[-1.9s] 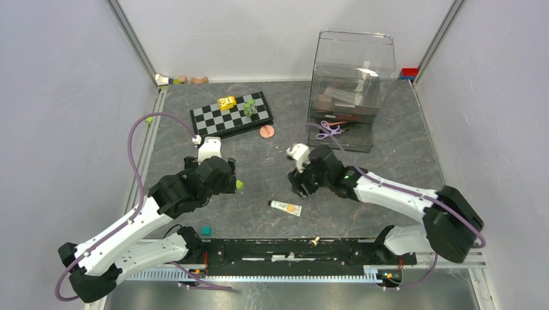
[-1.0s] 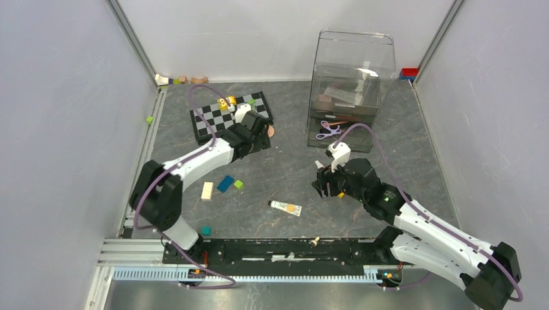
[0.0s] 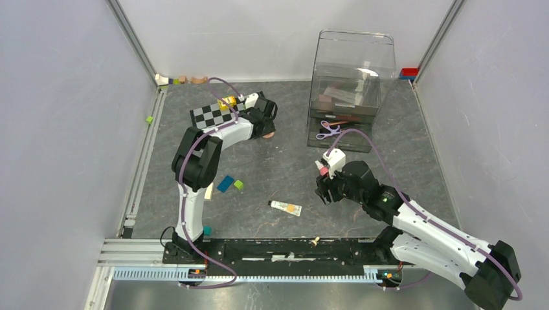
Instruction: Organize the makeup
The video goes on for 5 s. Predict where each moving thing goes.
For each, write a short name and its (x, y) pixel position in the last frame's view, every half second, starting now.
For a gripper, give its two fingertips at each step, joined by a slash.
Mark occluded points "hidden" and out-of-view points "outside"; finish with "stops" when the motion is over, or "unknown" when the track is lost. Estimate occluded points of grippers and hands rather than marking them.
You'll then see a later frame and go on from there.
round peach powder puff: (267, 131) (266, 134) (266, 138) (294, 155) (323, 133) (326, 131) (318, 135) stops
robot's left gripper: (259, 133)/(269, 129) (262, 133)/(265, 131) (260, 139)/(264, 138) (284, 153)/(290, 153) (315, 132)/(320, 132) (318, 130)/(324, 129) (311, 127)/(323, 126) (302, 129)/(315, 128) (239, 155)/(255, 151) (208, 190)/(228, 181) (196, 178)/(217, 162)
robot's right gripper: (316, 191)/(328, 180) (316, 191)/(329, 181) (323, 185)/(337, 176) (350, 155)/(369, 152) (376, 151)/(396, 151) (378, 151)/(400, 152) (373, 154)/(396, 153) (367, 156)/(389, 154) (336, 171)/(355, 164) (320, 187)/(335, 177) (321, 192)/(337, 183)

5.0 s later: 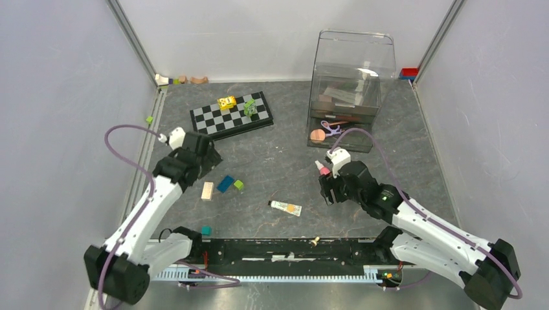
peach makeup sponge: hidden (202, 168) (202, 168) (202, 168) hidden hidden hidden hidden (349, 138) (357, 139) (360, 140)
robot's left gripper: (195, 174)/(215, 159) (190, 167)/(206, 151) (197, 173)/(211, 159) (199, 172)/(208, 163) (215, 156)/(222, 151) (293, 126)/(301, 123) (334, 130)/(342, 129) (333, 127)/(348, 124) (321, 130)/(339, 128) (270, 146)/(293, 144) (231, 178)/(256, 175)
robot's right gripper: (321, 192)/(337, 183) (323, 190)/(339, 183) (324, 190)/(341, 182) (325, 189)/(342, 181) (337, 171)/(357, 163) (354, 168)/(376, 160) (362, 171)/(384, 164) (363, 172)/(386, 164) (357, 174)/(379, 166) (335, 186)/(353, 177) (322, 200)/(338, 191)

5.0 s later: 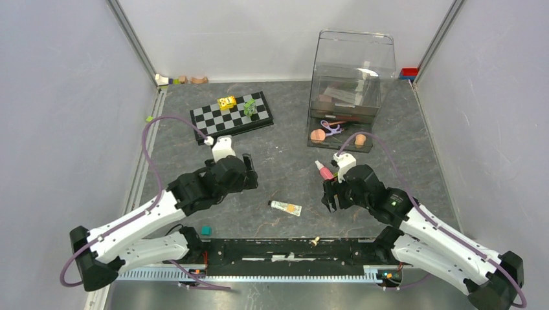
robot's left gripper: (231, 178)/(255, 175) (215, 186)/(241, 181) (208, 185)/(234, 177) (198, 183)/(223, 176) (188, 174)/(214, 166) stops
robot's right gripper: (322, 200)/(338, 191) (335, 187)/(356, 182) (332, 188)/(353, 182) (334, 180)/(355, 176) (342, 174)/(362, 176) (340, 157)/(362, 158) (365, 165)/(381, 175) (359, 163)/(365, 168) (343, 164)/(344, 165) (338, 154)/(338, 154) (334, 141)/(335, 142)

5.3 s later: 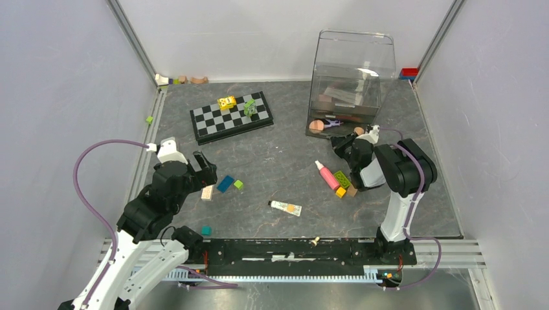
clear organizer drawer: (340, 125) (341, 119) (341, 115) stops
robot's right gripper: (333, 137)/(333, 138) (334, 129)/(335, 129) (341, 129)/(342, 130) (342, 128)/(343, 130) (345, 131)/(349, 134) (351, 122)/(351, 122) (351, 112)/(351, 112) (351, 111)/(351, 111) (353, 107)/(353, 107) (353, 108)/(353, 108) (361, 101)/(361, 101)

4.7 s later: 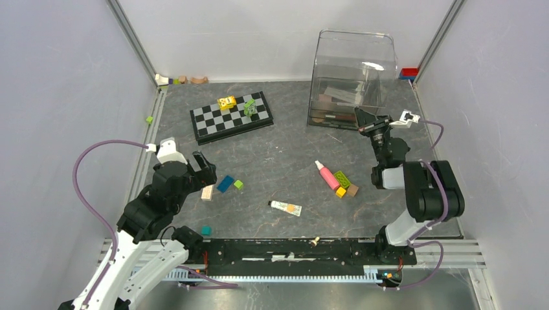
robot's right gripper: (356, 107)/(356, 107) (366, 91)/(366, 91) (366, 103)/(366, 103) (348, 119)/(348, 119) (347, 114)/(347, 114) (350, 106)/(350, 106) (353, 104)/(353, 104) (353, 112)/(353, 112) (352, 108)/(352, 108) stops

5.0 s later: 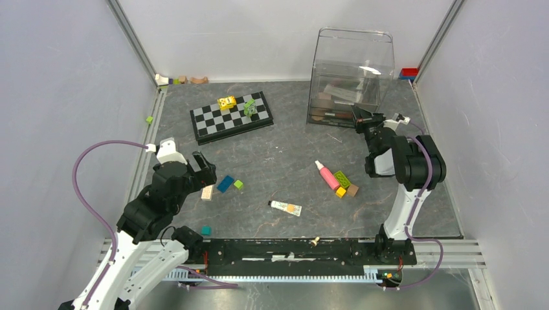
clear organizer lid: (352, 66) (355, 62) (358, 58) (363, 32) (366, 14) (363, 12) stops
robot's right gripper: (353, 104)/(353, 104) (358, 99)/(358, 99) (365, 83)/(365, 83) (374, 47)/(374, 47) (376, 15)/(376, 15) (377, 4)/(377, 4) outside stops

